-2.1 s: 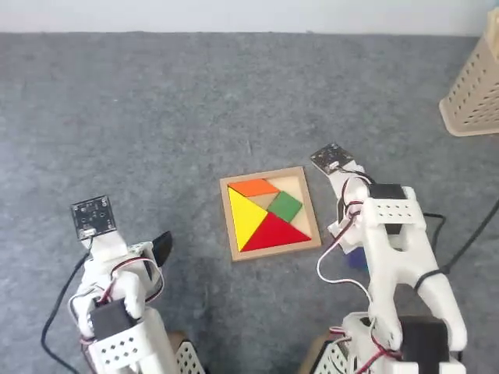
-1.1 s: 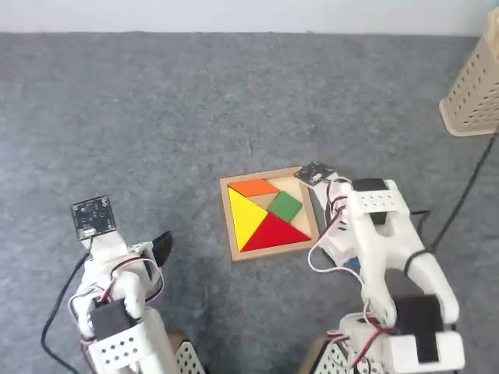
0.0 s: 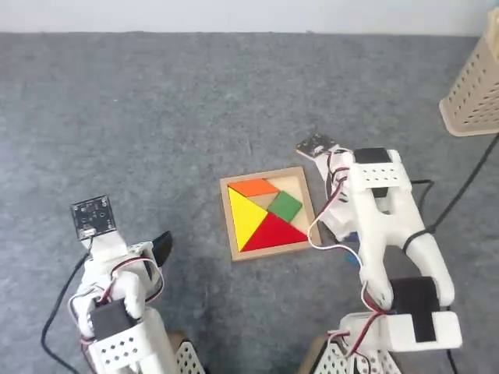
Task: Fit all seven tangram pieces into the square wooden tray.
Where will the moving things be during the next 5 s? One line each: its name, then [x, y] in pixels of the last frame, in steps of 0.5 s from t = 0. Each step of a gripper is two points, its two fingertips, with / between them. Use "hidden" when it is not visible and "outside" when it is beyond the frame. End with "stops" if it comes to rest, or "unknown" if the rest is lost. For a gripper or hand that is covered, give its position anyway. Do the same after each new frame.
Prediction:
purple triangle piece: [351, 233] [344, 238] [337, 242] [339, 242] [343, 237] [343, 237] [340, 238] [338, 239] [340, 245] [342, 252] [343, 250]
small blue triangle piece: [359, 259] [361, 261] [364, 263] [363, 261] [359, 257] [359, 257] [359, 257] hidden hidden [371, 265] [372, 265]
right gripper: [339, 236]/[365, 221] [334, 234]/[362, 221] [328, 232]/[359, 222] [328, 231]/[360, 224] [329, 225]/[362, 222] [330, 224]/[362, 221] [327, 225]/[356, 222] [325, 227]/[353, 224] [327, 233]/[351, 230] [329, 241]/[352, 237] [329, 240]/[352, 235]

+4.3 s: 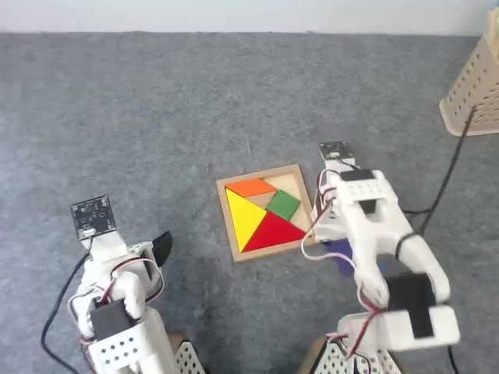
purple triangle piece: [342, 252] [343, 251] [343, 249] [344, 247] [324, 219] [305, 191] [278, 189] [268, 192] [268, 196] stops
small blue triangle piece: [371, 265] [372, 265] [373, 264] [373, 264] [372, 249] [370, 235] hidden hidden hidden hidden hidden
right gripper: [329, 241]/[352, 238] [329, 241]/[352, 236] [330, 240]/[351, 234] [330, 240]/[351, 232] [310, 213]/[331, 204] [291, 185]/[311, 175] [270, 191]/[285, 175] [272, 196]/[274, 175] [277, 197]/[274, 173] [281, 180]/[289, 157] [285, 168]/[302, 152]

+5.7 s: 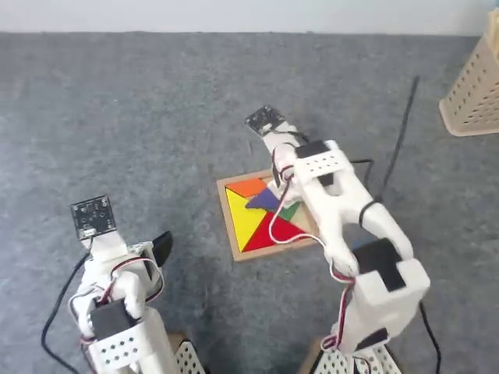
purple triangle piece: [266, 201] [265, 199] hidden hidden hidden [289, 192] [291, 186] [288, 180] stops
small blue triangle piece: [365, 254] hidden hidden hidden hidden hidden hidden hidden hidden hidden [370, 264]
right gripper: [285, 199]/[296, 191] [275, 183]/[284, 177] [261, 197]/[269, 192] [254, 211]/[261, 206] [272, 200]/[279, 196] [285, 191]/[292, 186] [293, 184]/[300, 179] [292, 181]/[298, 176] [292, 183]/[298, 177] [308, 191]/[315, 184] [335, 203]/[344, 196]

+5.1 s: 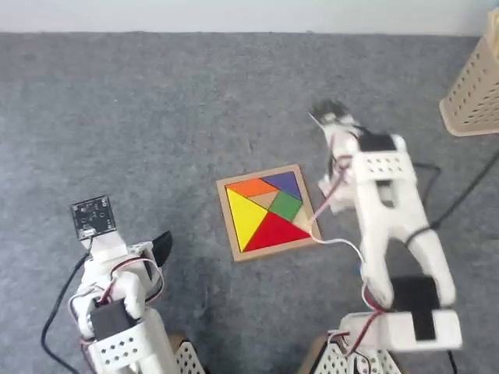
small blue triangle piece: [370, 264] [370, 264] [369, 268] [376, 264] [386, 258] [386, 257] hidden [388, 257] [389, 257] [389, 255] hidden
right gripper: [341, 205]/[349, 198] [366, 252]/[384, 233] [370, 274]/[374, 244] [382, 272]/[388, 243] [378, 256]/[398, 235] [367, 247]/[391, 228] [384, 260]/[408, 241] [389, 269]/[412, 250] [386, 272]/[404, 252] [382, 267]/[397, 249] [363, 244]/[377, 228]

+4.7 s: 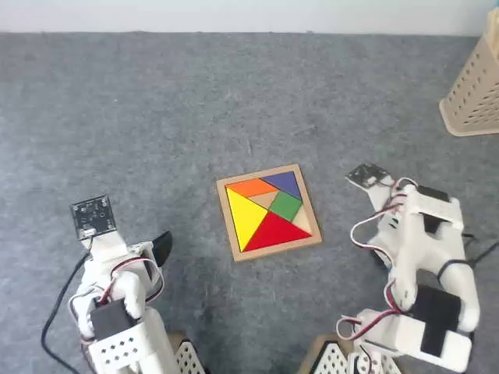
small blue triangle piece: [388, 254] hidden hidden hidden [274, 210] [274, 210] [274, 210] hidden hidden [293, 214] [294, 215]
right gripper: [380, 263]/[394, 247] [351, 231]/[365, 215] [322, 218]/[333, 202] [293, 218]/[297, 200] [274, 211]/[277, 191] [271, 202]/[279, 185] [263, 214]/[273, 205] [259, 225]/[266, 219] [270, 219]/[277, 214] [275, 213]/[282, 207] [277, 210]/[284, 205]

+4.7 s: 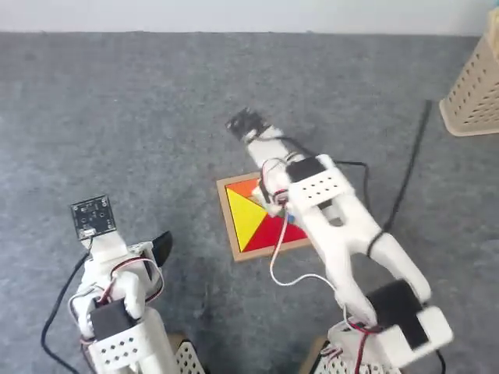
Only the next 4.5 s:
small blue triangle piece: [293, 214] [294, 215] [295, 216] [297, 217] [301, 220] stops
right gripper: [275, 210]/[282, 204] [278, 210]/[285, 205] [280, 211]/[287, 205] [287, 215]/[294, 209] [297, 220]/[304, 215] [310, 235]/[317, 230] [336, 249]/[343, 247] [358, 241]/[366, 239] [360, 235]/[367, 234] [361, 236]/[368, 235]

